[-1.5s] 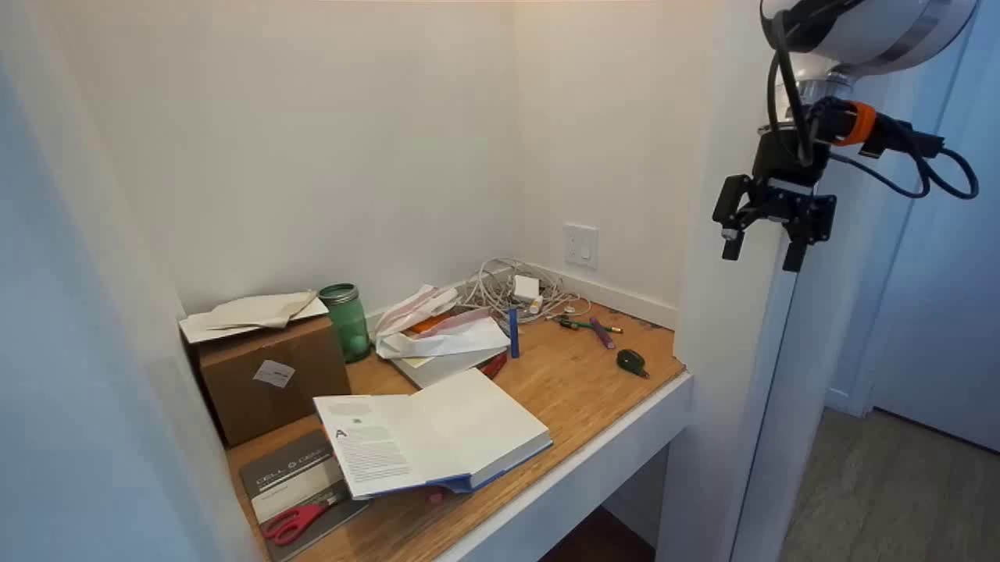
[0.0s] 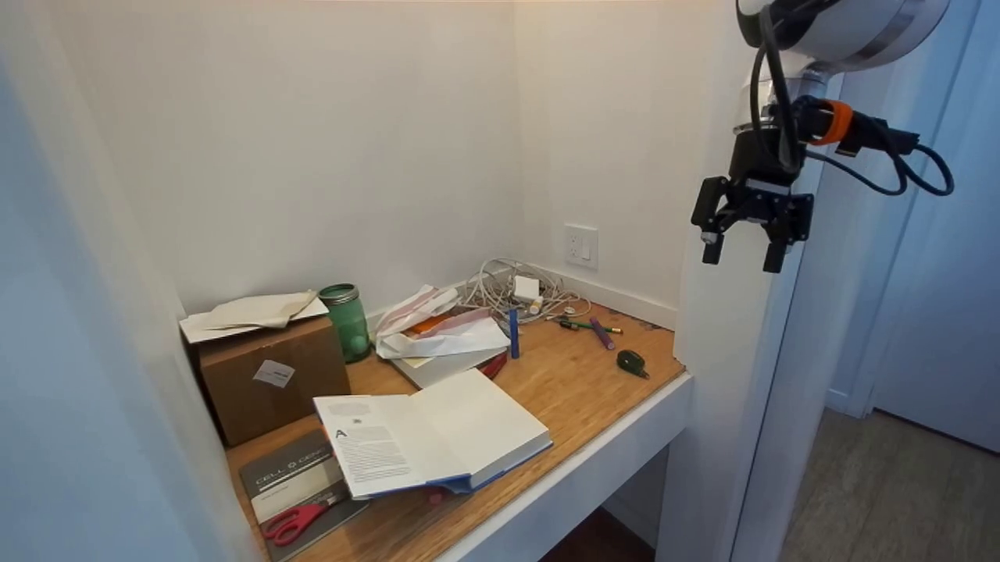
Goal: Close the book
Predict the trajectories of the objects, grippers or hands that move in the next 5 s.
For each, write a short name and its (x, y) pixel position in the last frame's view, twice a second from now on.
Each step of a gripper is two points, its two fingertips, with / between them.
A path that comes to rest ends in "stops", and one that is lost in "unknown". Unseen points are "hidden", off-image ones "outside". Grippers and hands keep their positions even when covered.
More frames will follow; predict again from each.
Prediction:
gripper: (771, 272)/(714, 264) (711, 271)/(650, 271) (656, 283)/(596, 287) (630, 289)/(573, 295) (515, 339)/(462, 354) (477, 372)/(425, 391) (463, 385)/(413, 411) (408, 419)/(356, 455) (385, 439)/(331, 481) (381, 444)/(330, 492) (384, 440)/(337, 492)

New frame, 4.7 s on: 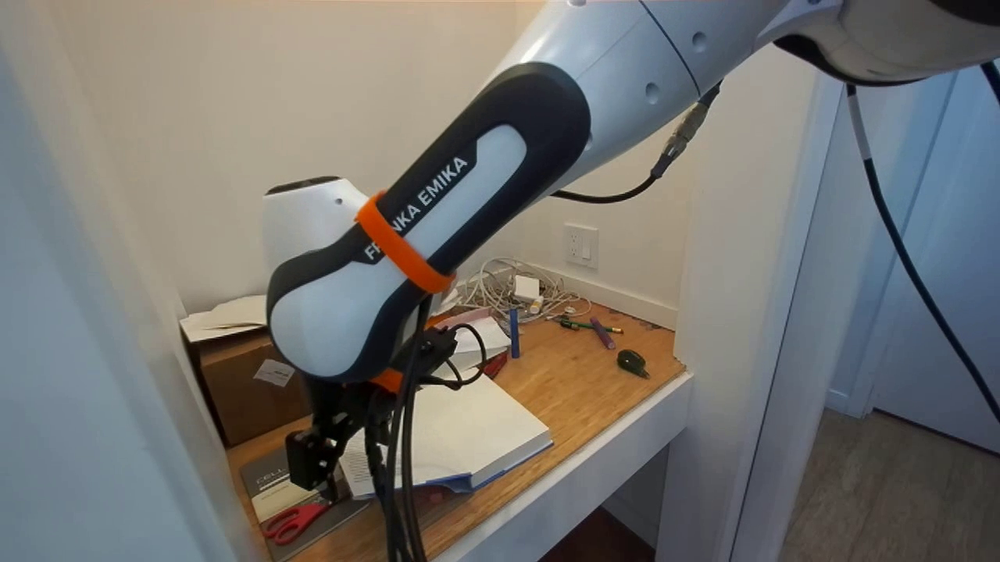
hardcover book with blue cover: (433, 436) (433, 436) (433, 435) (433, 432) (437, 427) (449, 421) (463, 419) (469, 421) (475, 424) stops
gripper: (381, 441)/(332, 491) (387, 439)/(341, 492) (388, 441)/(344, 495) (397, 434)/(355, 487) (412, 417)/(372, 468) (425, 396)/(386, 442) (452, 364)/(418, 408) (477, 360)/(444, 403) (494, 363)/(461, 405) (507, 344)/(474, 386) (500, 317)/(460, 357)

